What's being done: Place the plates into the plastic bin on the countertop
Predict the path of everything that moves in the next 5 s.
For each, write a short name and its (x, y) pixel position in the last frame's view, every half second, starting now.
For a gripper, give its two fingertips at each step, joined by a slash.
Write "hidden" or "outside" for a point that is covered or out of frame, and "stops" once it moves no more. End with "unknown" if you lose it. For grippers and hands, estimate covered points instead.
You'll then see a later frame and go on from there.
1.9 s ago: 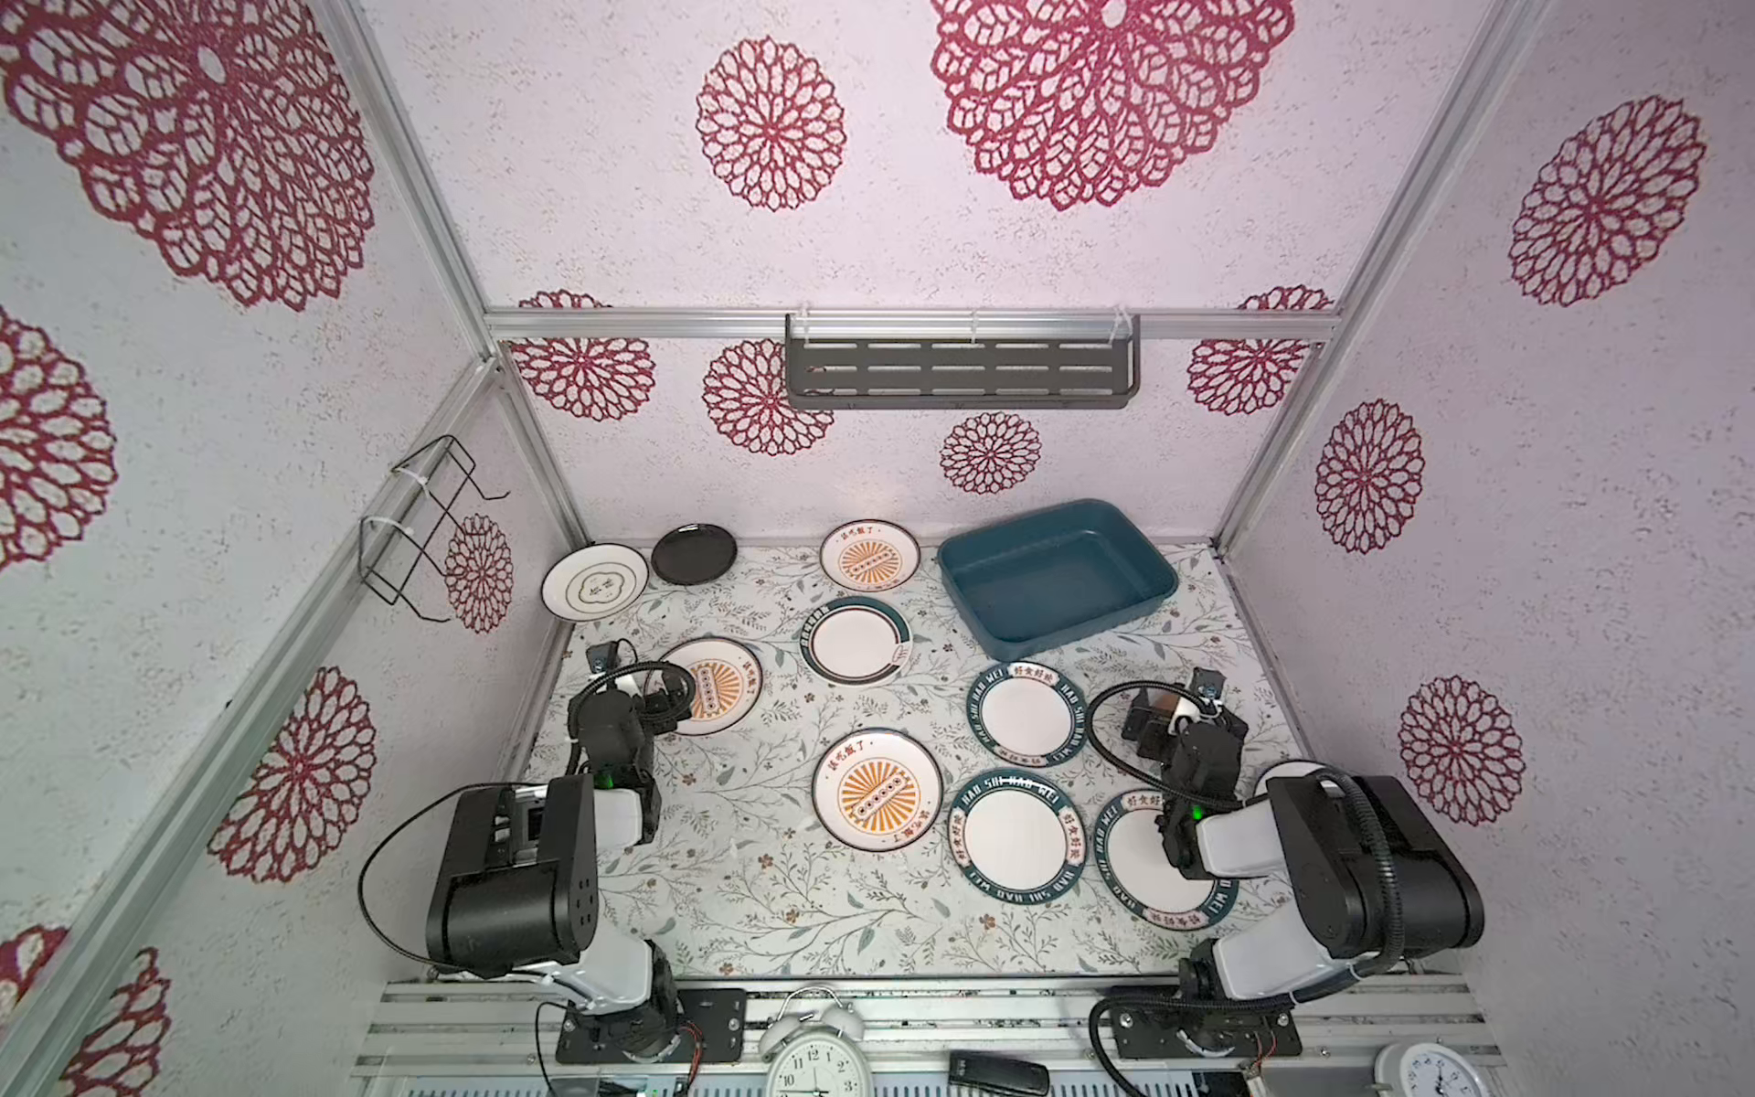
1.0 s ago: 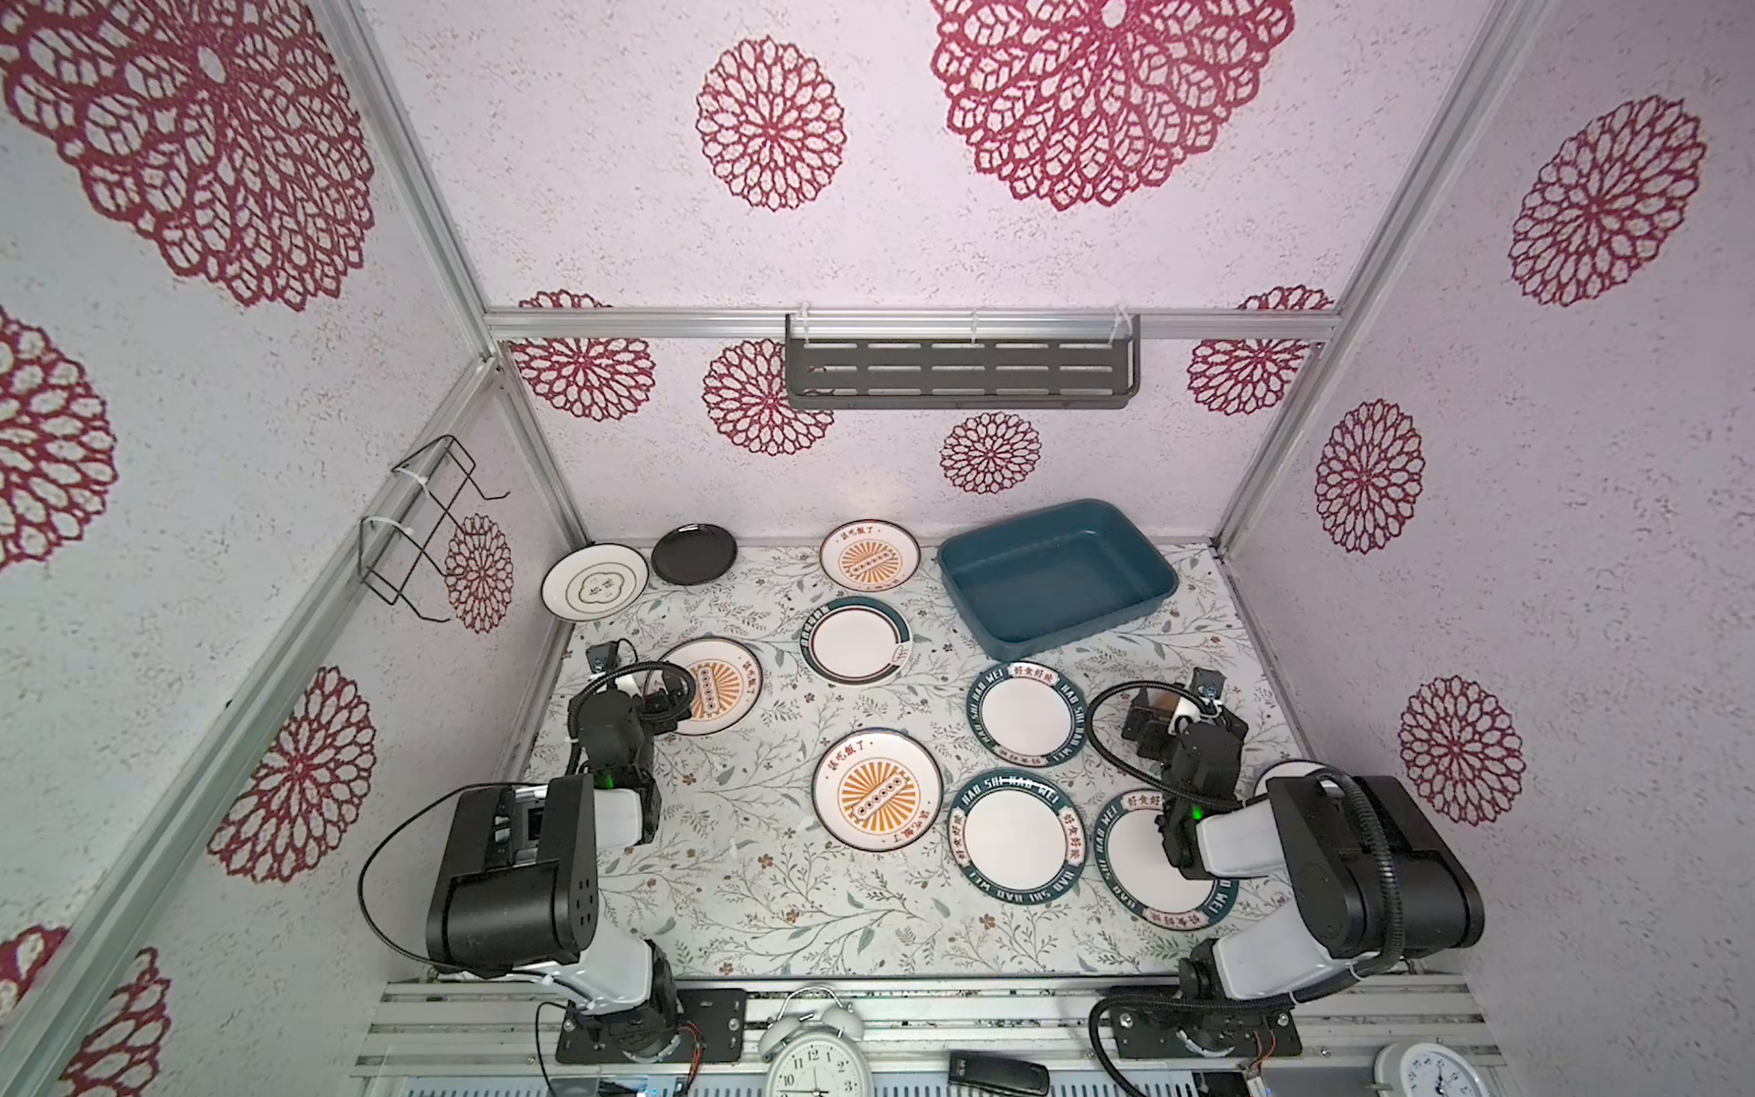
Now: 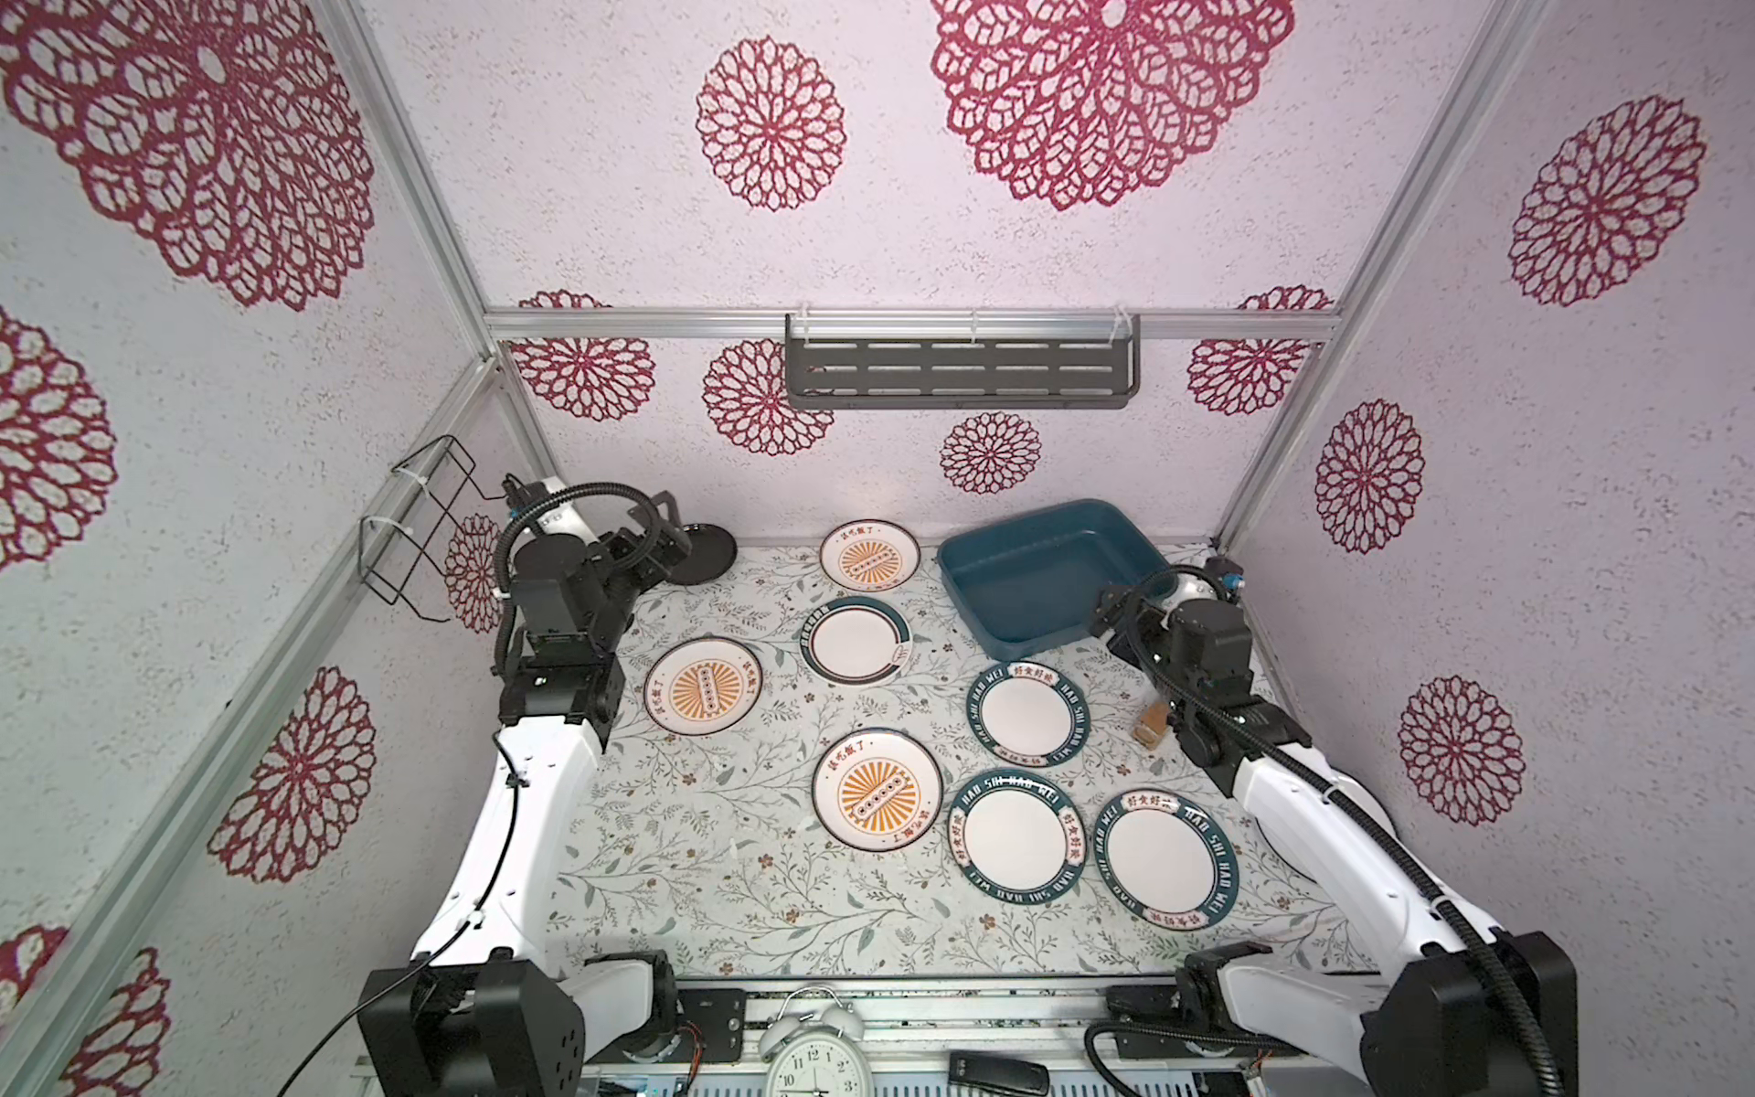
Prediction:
small green-rimmed lettered plate: (1026, 713) (1026, 713) (1026, 713) (1026, 713) (1026, 713) (1026, 713) (1026, 713) (1020, 710) (1036, 703) (1062, 652) (1069, 598)
robot's left gripper: (616, 538)/(670, 500) (778, 532)/(814, 493) (807, 534)/(847, 504) (873, 548)/(911, 522) (889, 594)/(940, 576) (899, 650)/(951, 641) (902, 654)/(954, 644) (902, 653)/(954, 643) (898, 648)/(950, 638) (897, 626)/(947, 611) (885, 616)/(936, 600)
robot's right gripper: (1098, 592)/(1156, 626) (993, 569)/(1038, 603) (1006, 573)/(1047, 608) (1066, 683)/(1112, 727) (1059, 704)/(1102, 748) (1046, 727)/(1080, 760) (1062, 732)/(1077, 750) (1068, 737)/(1071, 740) (1083, 734)/(1085, 737) (1119, 684)/(1121, 687) (1120, 603)/(1122, 606)

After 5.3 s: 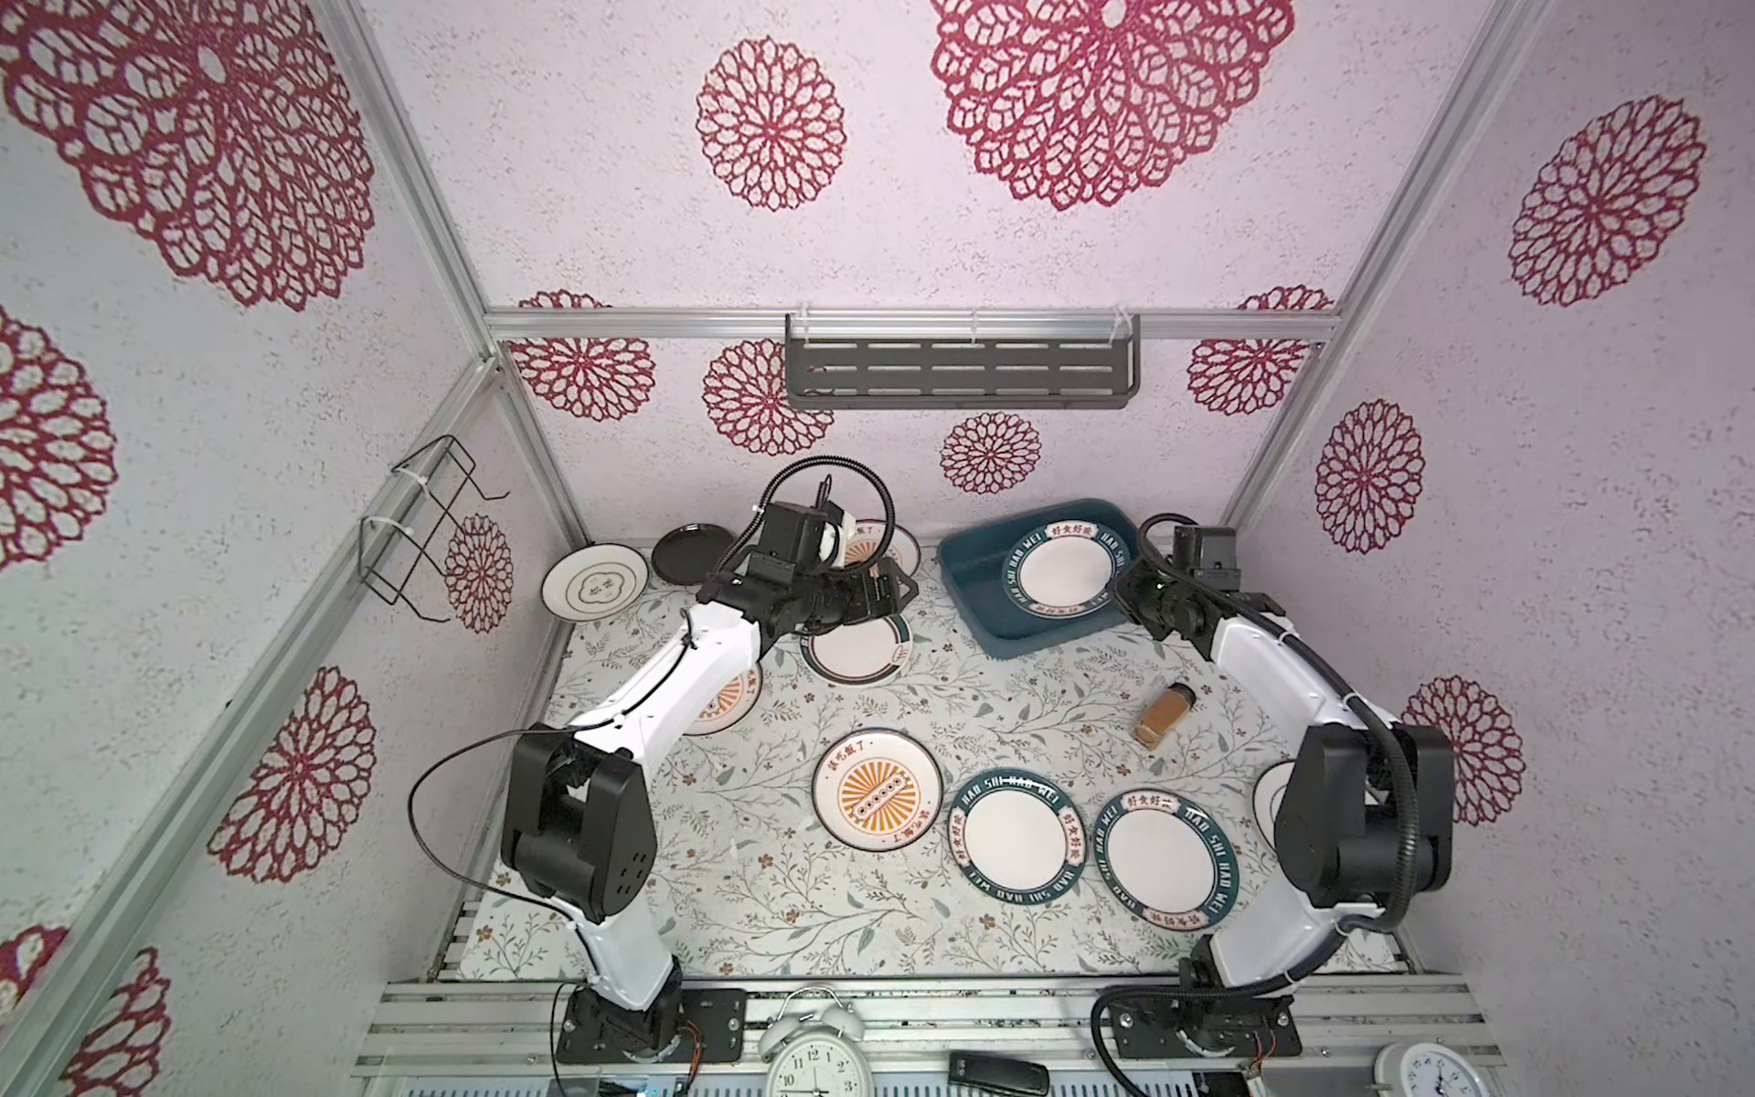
robot's left gripper: (862, 606)/(916, 589) (826, 607)/(884, 588) (806, 595)/(865, 573) (805, 593)/(863, 570) (806, 597)/(863, 573) (803, 600)/(860, 576) (799, 611)/(855, 586) (789, 610)/(845, 585) (781, 635)/(836, 610) (787, 744)/(841, 719) (802, 787)/(845, 765)
robot's right gripper: (1114, 586)/(1116, 588) (1100, 584)/(1102, 586) (1100, 585)/(1102, 588) (1105, 587)/(1107, 589) (1103, 583)/(1110, 592) (1099, 577)/(1117, 601) (1094, 563)/(1119, 593) (1093, 545)/(1121, 578) (1040, 542)/(1076, 570) (988, 587)/(1037, 615) (999, 588)/(1051, 618)

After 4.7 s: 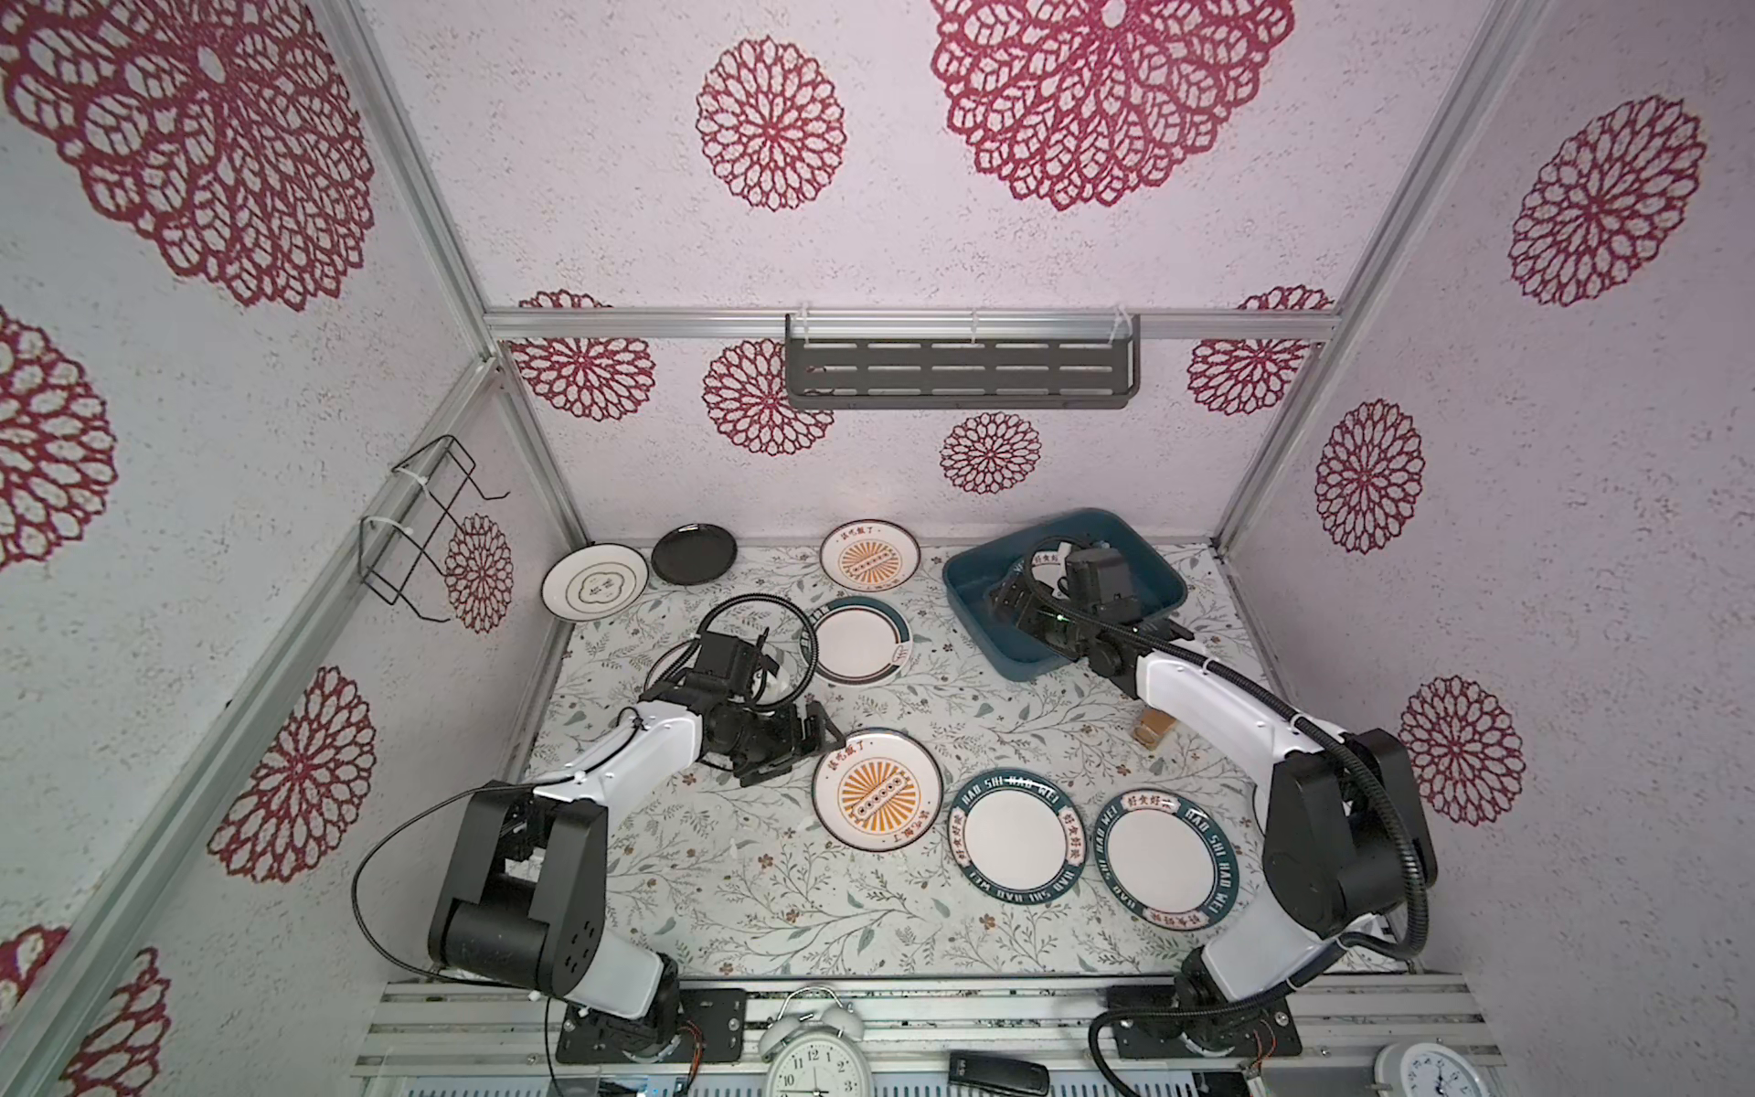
orange sunburst plate: (877, 790) (877, 790) (881, 790) (885, 770) (887, 699) (897, 621) (919, 576) (928, 574) (932, 573) (938, 586) (974, 589)
robot's left gripper: (792, 768)/(844, 743) (806, 790)/(843, 768) (822, 782)/(840, 769) (831, 764)/(833, 762) (827, 698)/(830, 697) (834, 594)/(836, 593) (859, 575)/(862, 574) (874, 568)/(876, 567) (875, 572)/(877, 570) (867, 583)/(892, 561) (835, 573)/(879, 544)
robot's right gripper: (989, 593)/(1040, 622) (1005, 586)/(1058, 616) (1013, 588)/(1067, 619) (1030, 579)/(1082, 613) (1048, 568)/(1093, 606) (1019, 561)/(1053, 597) (973, 570)/(996, 600) (971, 573)/(981, 589) (978, 586)/(980, 590) (982, 594)/(984, 597) (1014, 603)/(1016, 606)

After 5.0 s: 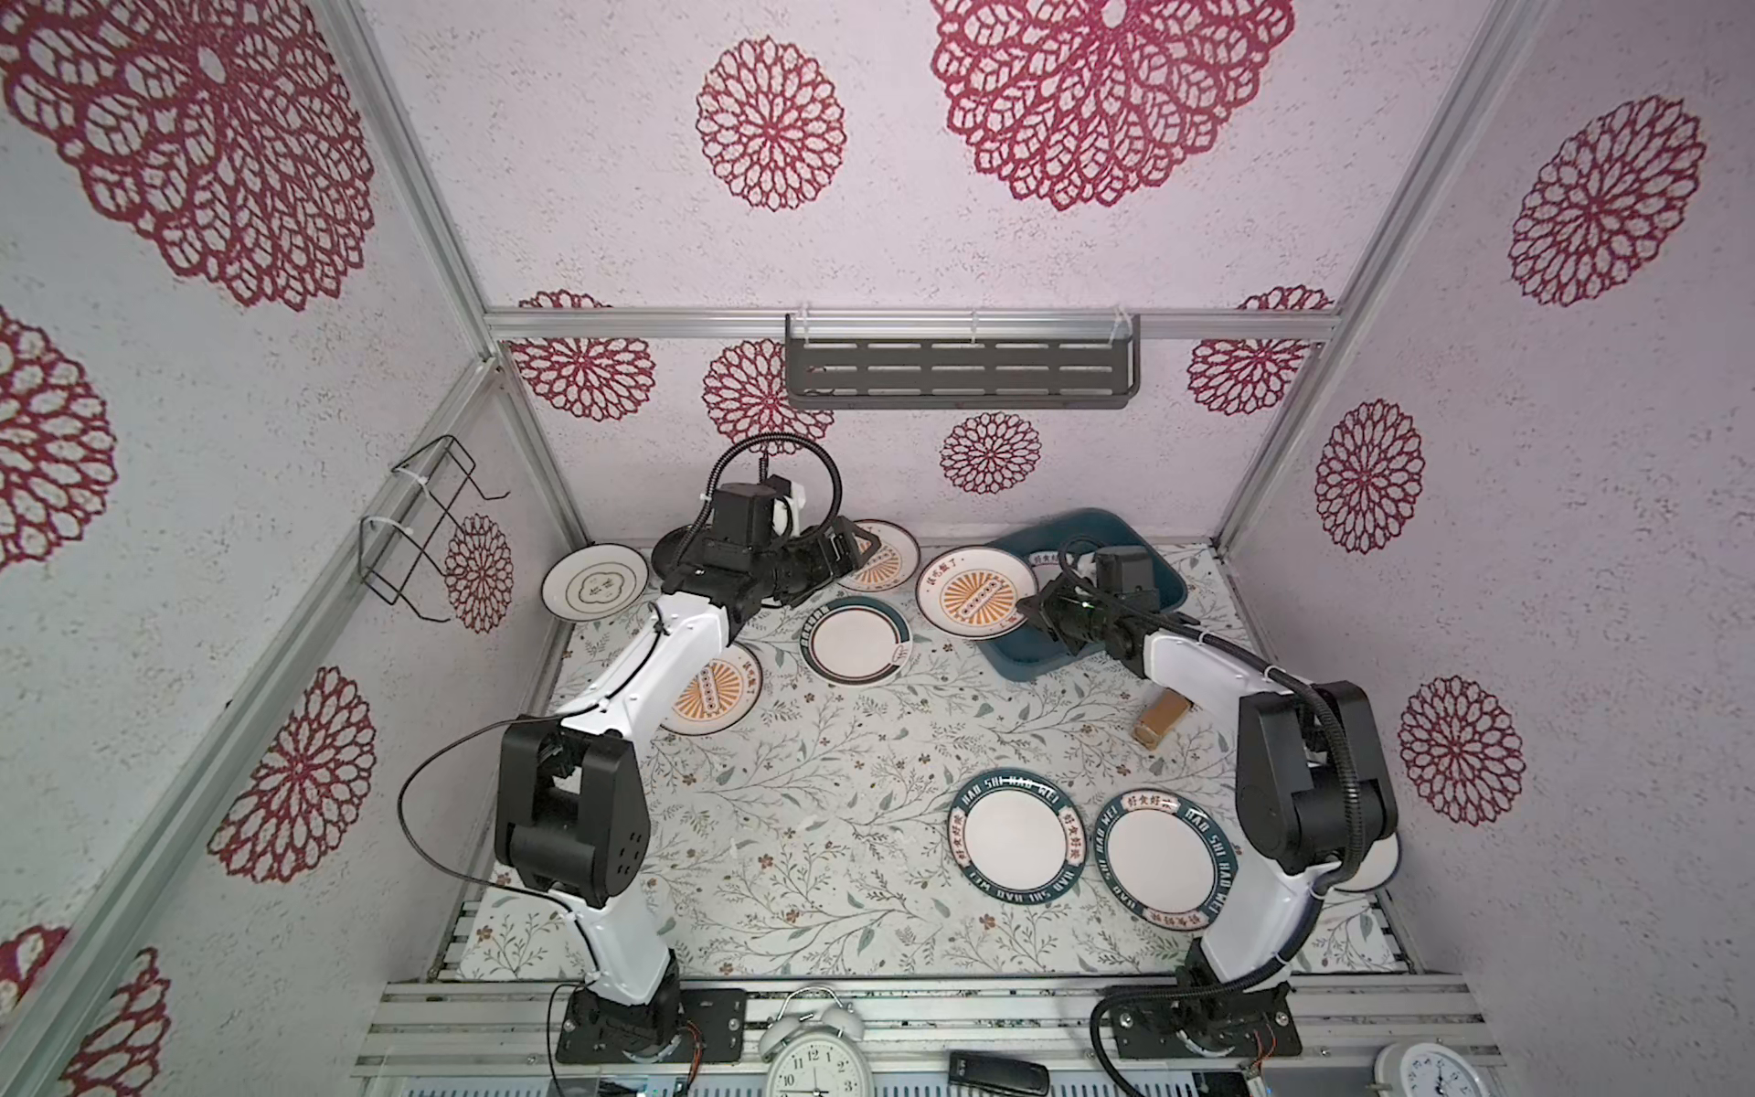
orange sunburst plate: (976, 590) (1053, 584) stops
robot's left gripper: (833, 571)/(877, 542) (812, 587)/(860, 559) (785, 586)/(838, 556) (774, 579)/(829, 549) (774, 578)/(829, 548) (782, 596)/(839, 569) (812, 623)/(867, 607) (832, 673)/(888, 665) (874, 759)/(934, 755) (916, 799)/(971, 792) (943, 812)/(978, 807)
robot's right gripper: (1019, 603)/(1021, 606) (1091, 598)/(1093, 601) (1099, 584)/(1101, 588) (1097, 581)/(1103, 590) (1090, 579)/(1113, 606) (1085, 563)/(1123, 604) (1044, 547)/(1094, 584) (1039, 596)/(1093, 634) (1056, 636)/(1112, 674) (1063, 675)/(1122, 710) (1074, 686)/(1134, 721)

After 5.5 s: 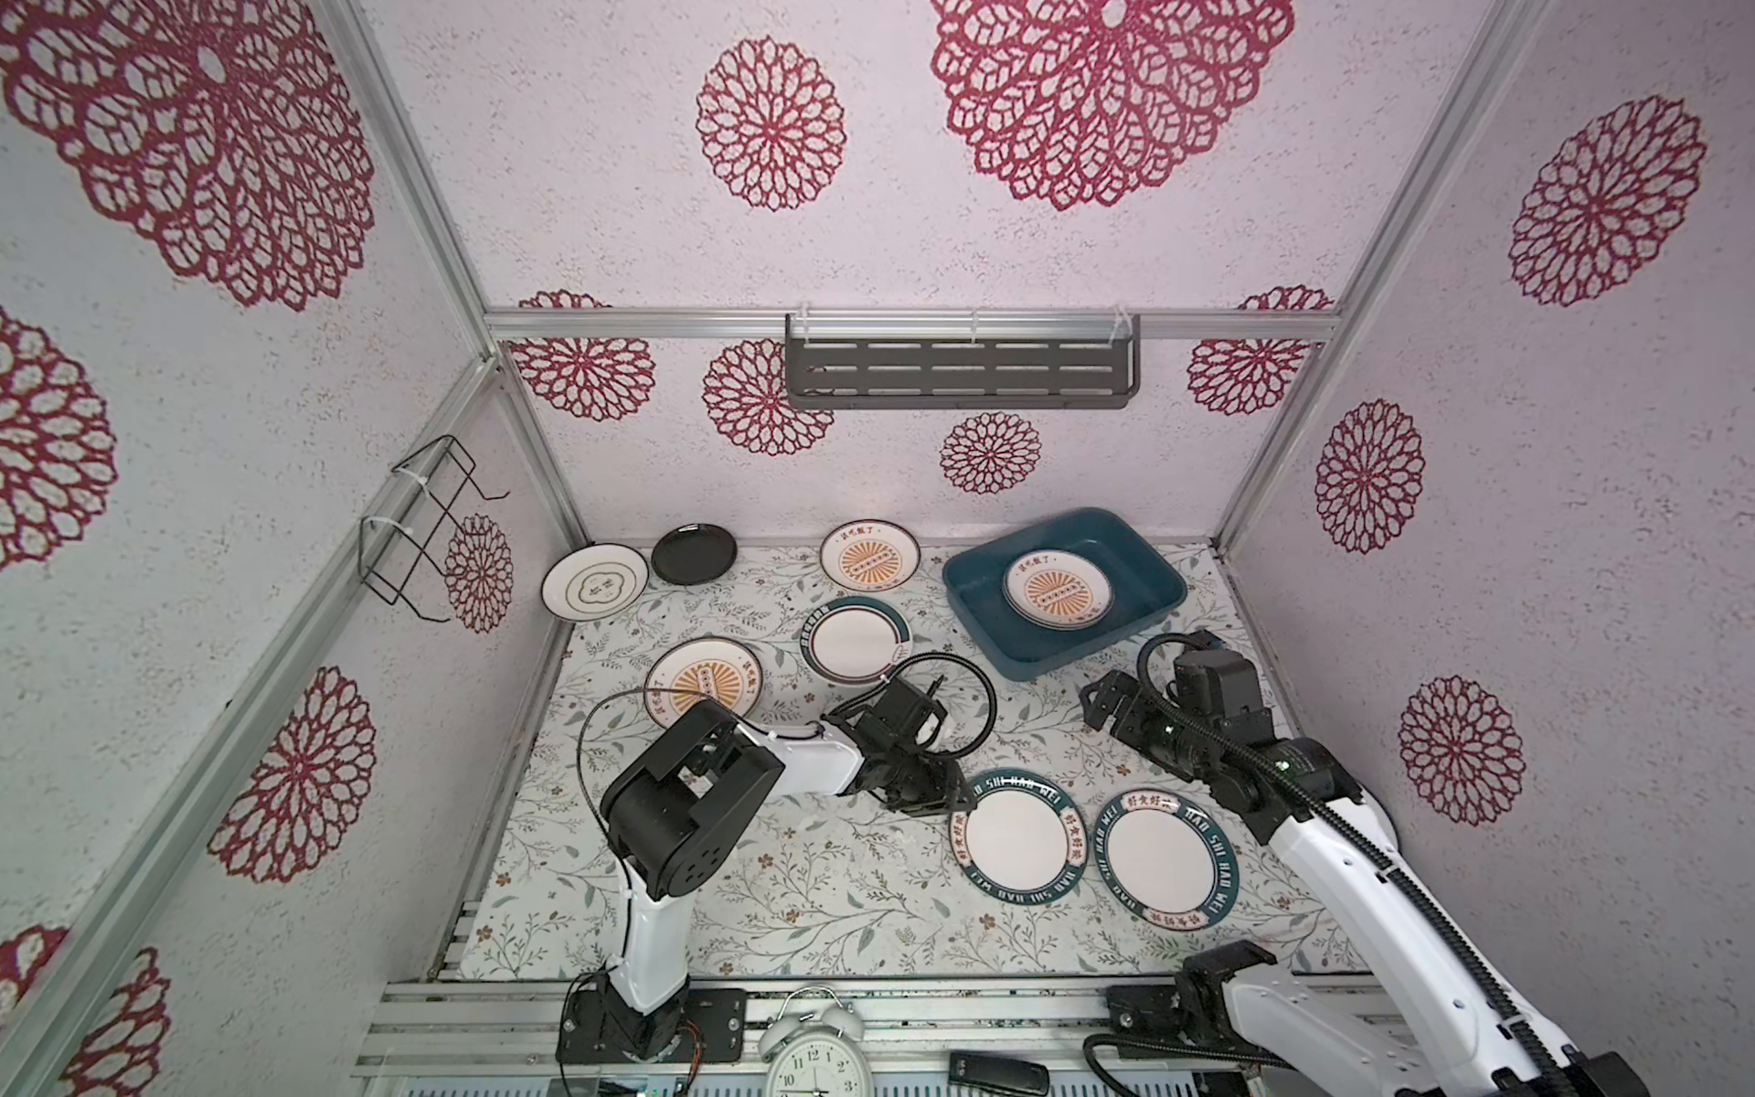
large green-rimmed lettered plate: (1017, 836) (1025, 829) (1005, 776) (988, 647) (975, 602) (972, 596) (995, 595) (1044, 587) stops
large green-rimmed lettered plate: (1165, 858) (1199, 869) stops
robot's left gripper: (960, 810)/(976, 807) (970, 803)/(974, 802) (941, 773)/(945, 772) (926, 623)/(929, 621) (916, 591)/(919, 589) (903, 587)/(920, 573) (854, 569)/(890, 541) (836, 577)/(877, 549) (809, 573)/(852, 544) (802, 572)/(846, 542) (798, 601)/(840, 570)
robot's right gripper: (1083, 694)/(1144, 730) (1085, 696)/(1146, 732) (1069, 710)/(1126, 744) (1036, 666)/(1083, 698) (1026, 616)/(1043, 634) (1021, 605)/(1023, 607) (1061, 602)/(1063, 605) (1114, 590)/(1116, 592) (1104, 604)/(1106, 606) (1100, 594)/(1107, 603) (1089, 576)/(1114, 609)

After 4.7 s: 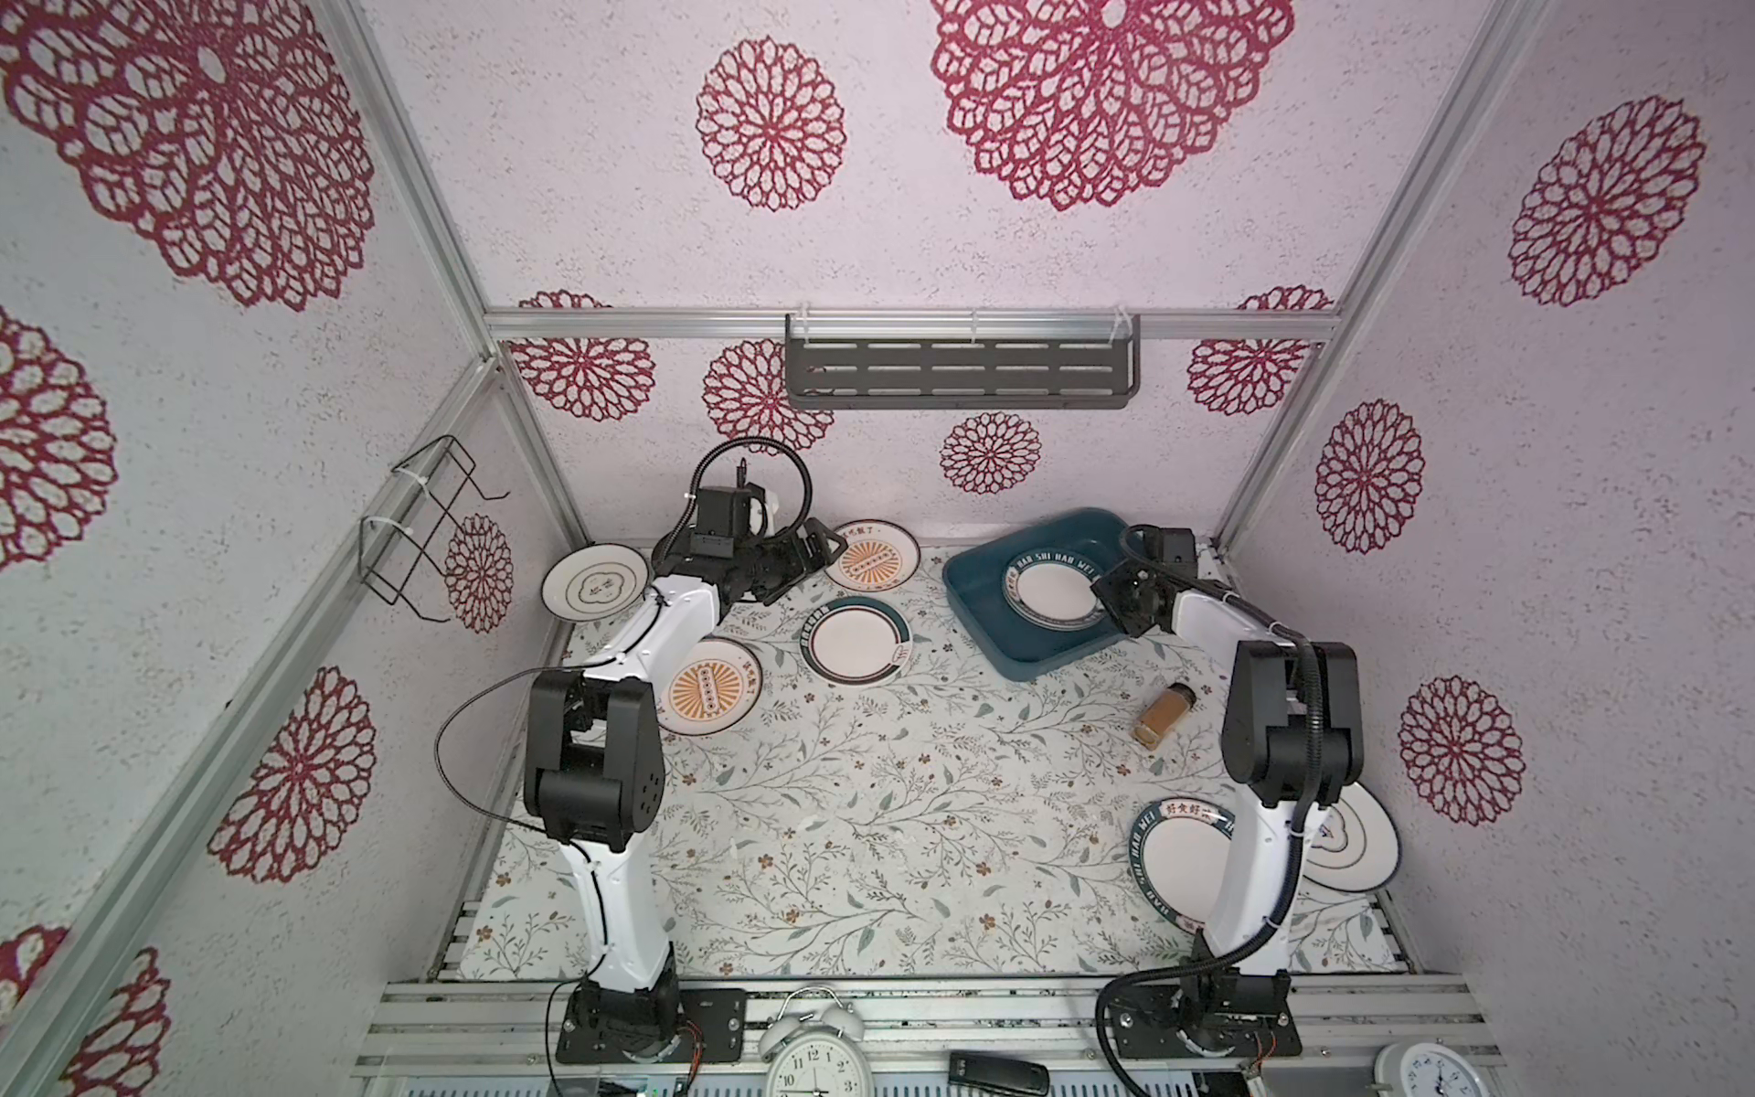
plate with green and red rings: (853, 639) (853, 639) (853, 639) (853, 639) (854, 639) (859, 637) (872, 635) (887, 639) (931, 634) (952, 631) (962, 626)
robot's left gripper: (802, 573)/(845, 544) (793, 610)/(835, 578) (786, 649)/(827, 614) (792, 662)/(825, 632) (803, 649)/(824, 630) (812, 646)/(820, 637) (820, 646)/(822, 643) (831, 649)/(834, 647) (879, 634)/(882, 632) (890, 634)/(893, 632) (874, 633)/(910, 610)
robot's right gripper: (1096, 584)/(1112, 607) (1086, 554)/(1118, 591) (1042, 554)/(1084, 594) (1041, 542)/(1082, 582) (1042, 527)/(1084, 567) (1044, 538)/(1086, 578) (1050, 560)/(1092, 601) (1023, 597)/(1060, 634) (989, 625)/(1013, 649) (998, 634)/(1004, 640) (1007, 637)/(1009, 639)

